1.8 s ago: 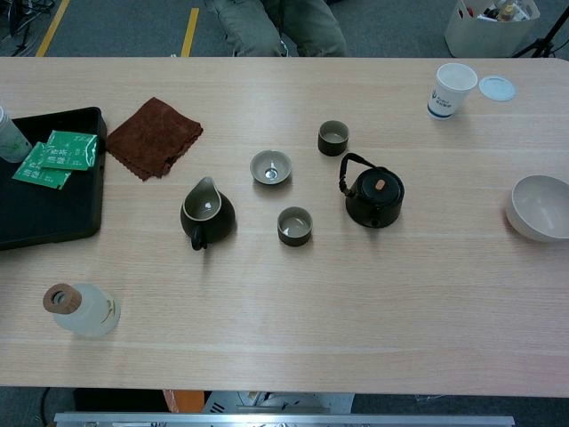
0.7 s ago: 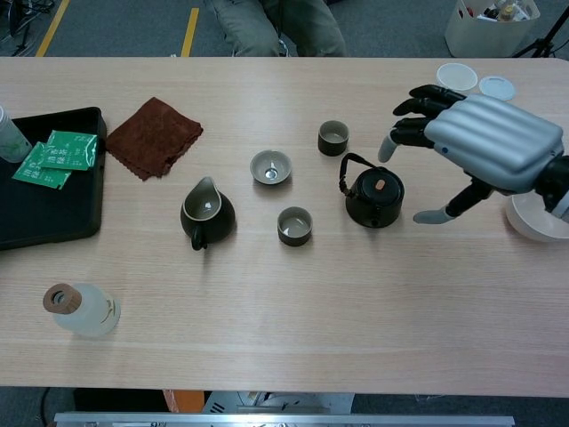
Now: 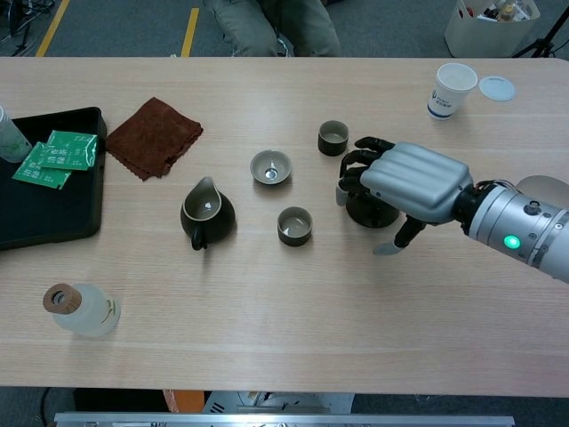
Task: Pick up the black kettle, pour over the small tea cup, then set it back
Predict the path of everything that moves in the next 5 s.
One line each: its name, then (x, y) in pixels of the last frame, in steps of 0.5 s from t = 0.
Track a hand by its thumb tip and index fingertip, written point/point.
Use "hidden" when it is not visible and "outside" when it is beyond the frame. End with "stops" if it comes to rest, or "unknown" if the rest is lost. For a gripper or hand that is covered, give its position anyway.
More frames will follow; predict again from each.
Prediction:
black kettle: (373, 192) (373, 192) (384, 184) (397, 176) (397, 176) (397, 176) (399, 178) (408, 186) (413, 191) stops
five-fingered robot hand: (375, 251)/(340, 204) (370, 255)/(337, 211) (379, 235)/(352, 189) (391, 216)/(366, 170) (379, 190)/(359, 145) (380, 180)/(363, 136) (389, 183)/(370, 141) (399, 189)/(385, 151) (413, 196)/(404, 162) (427, 206)/(419, 175) (431, 201)/(427, 178)

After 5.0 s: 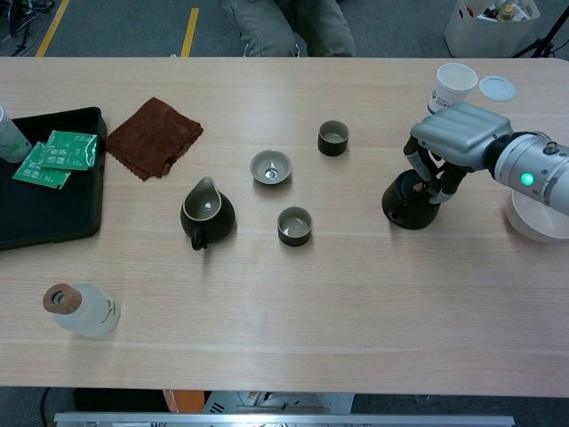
black kettle: (414, 194) (414, 192) (413, 190) (413, 191) (413, 191) (402, 187) (401, 183) (402, 173) (407, 152) (409, 137) (411, 120)
five-fingered robot hand: (431, 201)/(427, 178) (422, 187)/(422, 165) (413, 189)/(406, 165) (421, 195)/(419, 171) (415, 201)/(414, 177) (409, 200)/(408, 173) (404, 198)/(411, 167) (371, 162)/(414, 151) (380, 115)/(419, 128) (387, 97)/(421, 112) (390, 86)/(422, 96)

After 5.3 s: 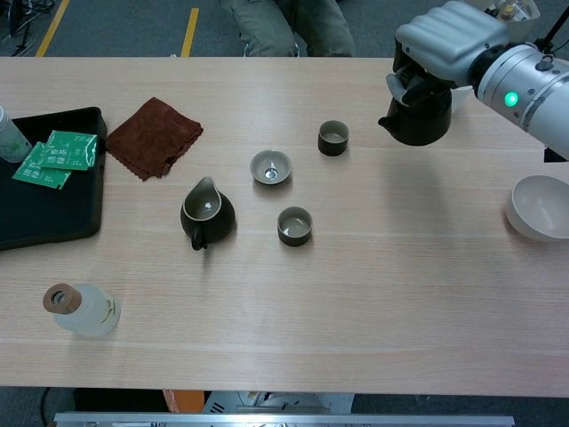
black kettle: (417, 103) (405, 99) (392, 93) (380, 89) (379, 88) (374, 91) (371, 92) (371, 90) (369, 93) (368, 97) (371, 110)
five-fingered robot hand: (390, 78)/(424, 84) (381, 72)/(414, 80) (368, 67)/(400, 76) (352, 68)/(386, 75) (348, 70)/(381, 76) (343, 77)/(373, 81) (340, 82)/(369, 85) (340, 81)/(369, 83) (340, 82)/(368, 85) (341, 81)/(371, 86) (350, 90)/(382, 95)

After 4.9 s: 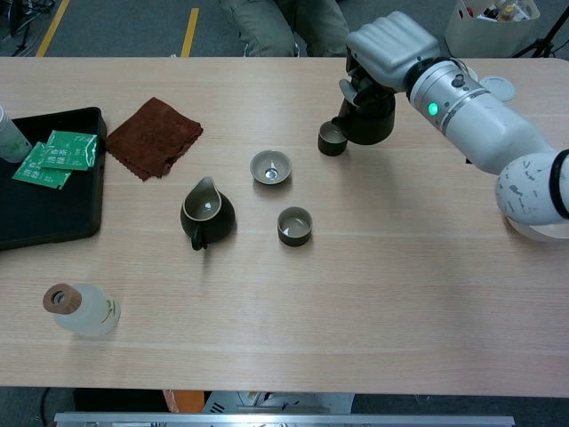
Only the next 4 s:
black kettle: (365, 103) (394, 138) (405, 171) (406, 193) (410, 195) stops
five-fingered robot hand: (343, 84)/(375, 89) (378, 114)/(408, 121) (391, 152)/(421, 154) (394, 179)/(420, 177) (397, 185)/(409, 173) (397, 180)/(376, 135) (433, 149)/(402, 88) (483, 124)/(454, 52) outside

